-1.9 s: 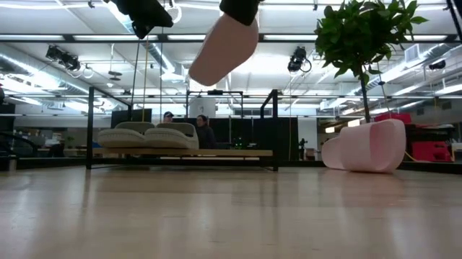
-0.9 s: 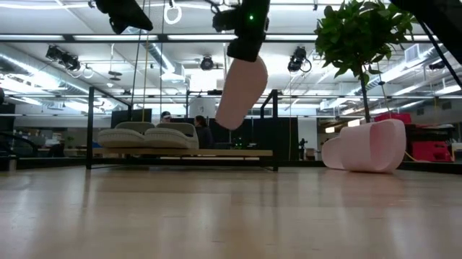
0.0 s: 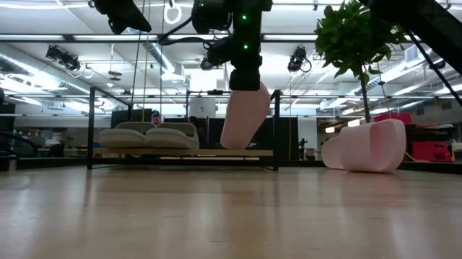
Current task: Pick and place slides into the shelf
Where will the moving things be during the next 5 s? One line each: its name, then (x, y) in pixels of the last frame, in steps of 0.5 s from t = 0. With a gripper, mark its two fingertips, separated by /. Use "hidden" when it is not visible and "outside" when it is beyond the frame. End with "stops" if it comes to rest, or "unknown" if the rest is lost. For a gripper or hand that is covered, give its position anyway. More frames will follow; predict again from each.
pink slide: (245, 114) (250, 114) (252, 114) (252, 113) (256, 126) (256, 135) stops
robot's left gripper: (149, 30)/(149, 28) (150, 30)/(149, 28) (149, 31)/(148, 29) (147, 32)/(147, 31) (145, 34)/(144, 33) (141, 37)/(141, 36) stops
robot's right gripper: (246, 93)/(246, 93) (249, 90)/(249, 90) (252, 92)/(252, 92) (253, 89)/(253, 89) (261, 108)/(261, 108) (256, 125)/(256, 125) (249, 134)/(252, 131) (243, 118)/(246, 115) (280, 78)/(283, 76) (362, 105)/(367, 99) (386, 114)/(398, 111)

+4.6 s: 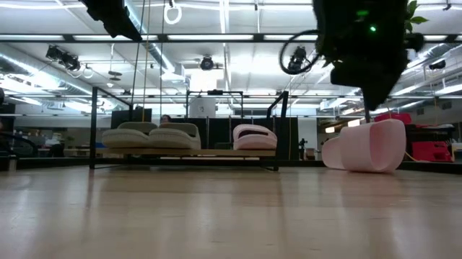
pink slide: (365, 147) (365, 147) (365, 147) (365, 147) (365, 147) (365, 147) (360, 140) (324, 91) (308, 52) (285, 49) (260, 55)
potted green plant: (370, 83) (370, 83) (370, 83) (370, 83) (370, 83) (370, 83) (381, 83) (387, 83) stops
robot's right gripper: (372, 110)/(379, 104) (386, 115)/(399, 112) (410, 118)/(403, 116) (421, 119)/(403, 116) (425, 122)/(392, 119) (409, 132)/(373, 127) (387, 135)/(383, 134) (338, 81)/(334, 79) (321, 17)/(318, 15) (311, 12)/(309, 9) (272, 1)/outside

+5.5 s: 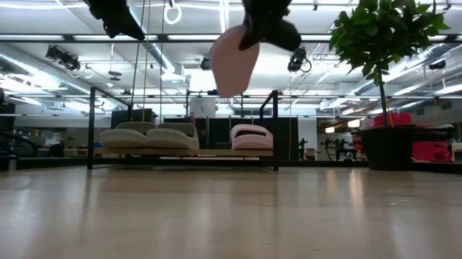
pink slide: (234, 61) (213, 89) (210, 104) (210, 104) (214, 108) (214, 109) (213, 110) (214, 111) stops
robot's right gripper: (241, 48)/(240, 45) (218, 73)/(217, 71) (213, 86)/(212, 84) (213, 85)/(213, 84) (216, 88)/(216, 87) (216, 90)/(216, 89) (215, 90)/(215, 89) (216, 91)/(216, 90) (217, 94)/(218, 93) (217, 97)/(218, 97) (216, 97)/(217, 97)

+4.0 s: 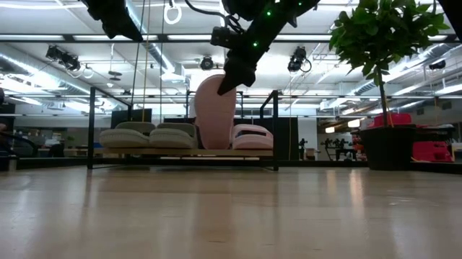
pink slide: (215, 112) (215, 112) (215, 113) (215, 114) (216, 118) (217, 122) (217, 125) (217, 126) (216, 131) stops
robot's right gripper: (217, 94)/(218, 93) (217, 97)/(218, 97) (216, 97)/(217, 97) (216, 98)/(217, 98) (213, 139)/(213, 138) (216, 117)/(216, 117) (221, 124)/(221, 123) (219, 124)/(219, 124) (219, 138)/(218, 138) (221, 139)/(220, 138) (222, 140)/(221, 137)

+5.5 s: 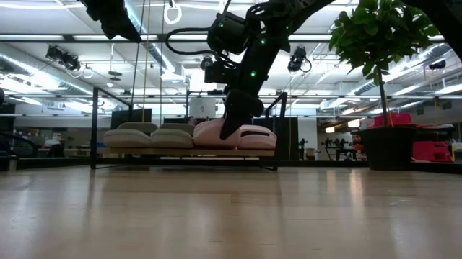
robot's left gripper: (140, 41)/(140, 39) (140, 41)/(140, 40) (140, 41)/(140, 39) (139, 54)/(138, 53) (141, 66)/(141, 65) (146, 62)/(146, 61) (147, 60)/(147, 60) (148, 56)/(148, 56) (142, 29)/(142, 29) (134, 30)/(134, 29) (130, 34)/(130, 33)
robot's right gripper: (221, 140)/(220, 135) (219, 140)/(217, 134) (219, 138)/(216, 131) (216, 127)/(214, 122) (217, 122)/(216, 121) (218, 129)/(218, 129) (217, 130)/(217, 130) (237, 127)/(237, 127) (285, 60)/(285, 60) (348, 41)/(348, 41) (363, 54)/(363, 54)

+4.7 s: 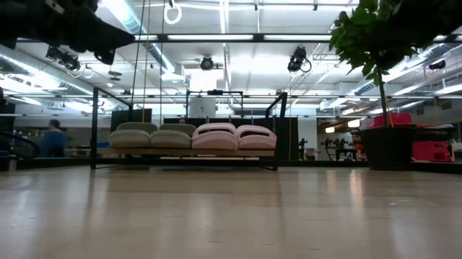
robot's left gripper: (134, 37)/(134, 37) (129, 29)/(128, 29) (128, 37)/(127, 37) (119, 34)/(119, 34) (110, 33)/(110, 33) (109, 37)/(109, 37) (110, 38)/(109, 37) (110, 38)/(109, 38) (111, 40)/(111, 39) (113, 41)/(113, 40) (109, 45)/(108, 44)
robot's right gripper: (359, 40)/(359, 40) (365, 62)/(365, 62) (365, 63)/(365, 63) (365, 61)/(365, 61) (363, 61)/(363, 61) (362, 57)/(362, 57) (359, 50)/(359, 50) (360, 52)/(360, 52) (372, 46)/(372, 46) (370, 43)/(370, 43) (367, 57)/(367, 57)

